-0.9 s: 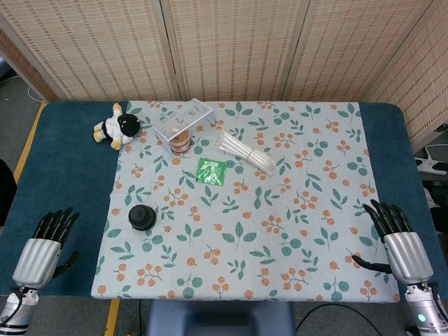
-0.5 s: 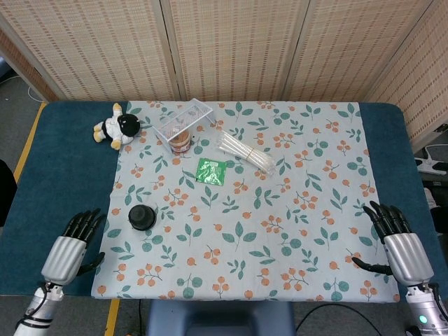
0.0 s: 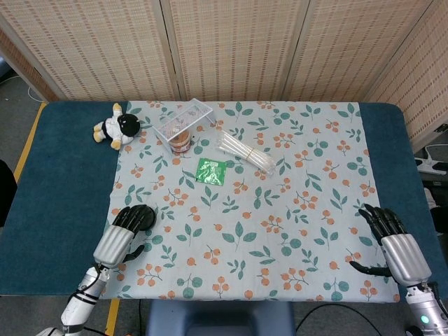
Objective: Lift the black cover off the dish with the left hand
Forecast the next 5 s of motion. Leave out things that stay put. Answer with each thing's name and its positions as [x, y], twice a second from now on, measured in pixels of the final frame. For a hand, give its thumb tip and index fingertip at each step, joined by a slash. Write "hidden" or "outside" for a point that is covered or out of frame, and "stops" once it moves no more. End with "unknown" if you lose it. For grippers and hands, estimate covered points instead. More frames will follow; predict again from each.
black dome-shaped cover: [141, 216] [141, 216] [141, 215] [137, 211] [132, 203] [121, 191] [123, 189] [127, 194] [137, 202] [144, 209] [147, 214]
round black dish with dice: [143, 218] [143, 218] [142, 218] [139, 213] [138, 206] [125, 189] [128, 189] [133, 199] [140, 206] [145, 211] [149, 216]
left robot hand: [143, 246]/[149, 209] [150, 238]/[159, 206] [149, 231]/[157, 201] [143, 226]/[149, 201] [138, 216]/[139, 192] [119, 192]/[116, 182] [121, 190]/[122, 179] [135, 205]/[139, 181] [143, 212]/[150, 188] [149, 219]/[157, 191] [153, 226]/[162, 194]
right robot hand: [349, 262]/[358, 209] [349, 263]/[358, 210] [349, 264]/[357, 211] [348, 266]/[355, 213] [347, 267]/[352, 215] [345, 269]/[349, 216] stops

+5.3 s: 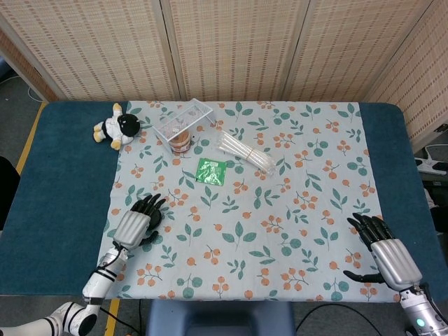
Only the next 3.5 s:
black dome-shaped cover: [148, 217] [149, 220] [149, 220] [148, 218] [141, 208] [127, 205] stops
left robot hand: [157, 232]/[165, 200] [152, 234]/[159, 199] [150, 234]/[158, 200] [148, 232]/[151, 206] [141, 222]/[146, 199] [128, 217]/[132, 191] [126, 217]/[133, 185] [127, 217]/[132, 183]
right robot hand: [343, 272]/[347, 218] [340, 274]/[343, 221] [342, 273]/[344, 220] [342, 273]/[344, 220] [341, 272]/[344, 221] [338, 273]/[340, 222] [336, 274]/[338, 223] [336, 274]/[337, 223]

